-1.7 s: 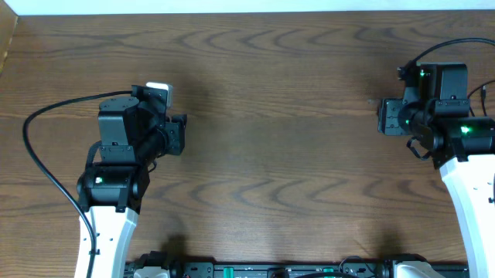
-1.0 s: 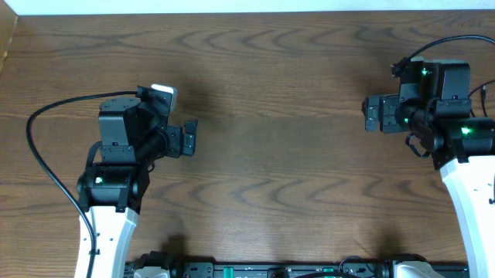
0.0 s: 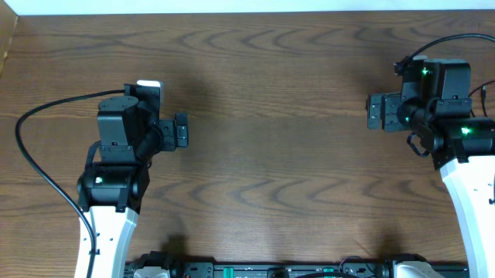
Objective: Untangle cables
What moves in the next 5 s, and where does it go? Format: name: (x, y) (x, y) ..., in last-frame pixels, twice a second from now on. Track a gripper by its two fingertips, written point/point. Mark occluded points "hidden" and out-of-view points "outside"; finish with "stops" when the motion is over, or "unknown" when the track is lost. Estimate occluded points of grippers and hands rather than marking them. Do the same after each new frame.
robot's left gripper: (140, 110)/(182, 115) (140, 116)/(183, 121) (139, 121)/(182, 127) (134, 137)/(180, 144) (140, 164)/(184, 169) (145, 168)/(188, 174) (148, 178)/(191, 184) (148, 179)/(191, 184) (148, 179)/(191, 184) (147, 182)/(190, 188) (139, 193)/(185, 200)
robot's right gripper: (368, 104)/(412, 100) (373, 105)/(418, 104) (377, 115)/(423, 116) (383, 131)/(430, 134) (383, 163)/(430, 164) (384, 174)/(430, 177) (382, 182)/(425, 187) (380, 186)/(424, 192) (378, 196)/(421, 202) stops

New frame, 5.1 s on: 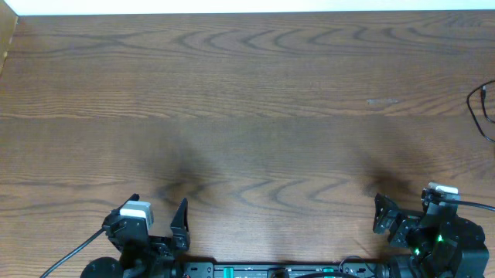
robot's left gripper: (139, 195)/(185, 201) (140, 191)/(185, 196) (151, 175)/(192, 179) (153, 163)/(192, 167) (149, 157)/(189, 160) (148, 155)/(188, 158) (142, 157)/(183, 157) stops

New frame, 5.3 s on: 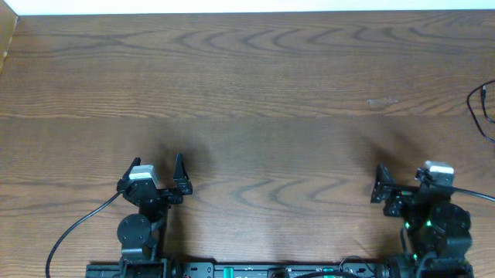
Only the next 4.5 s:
robot's right gripper: (379, 166)/(423, 170) (373, 160)/(415, 162) (370, 157)/(413, 156) stops

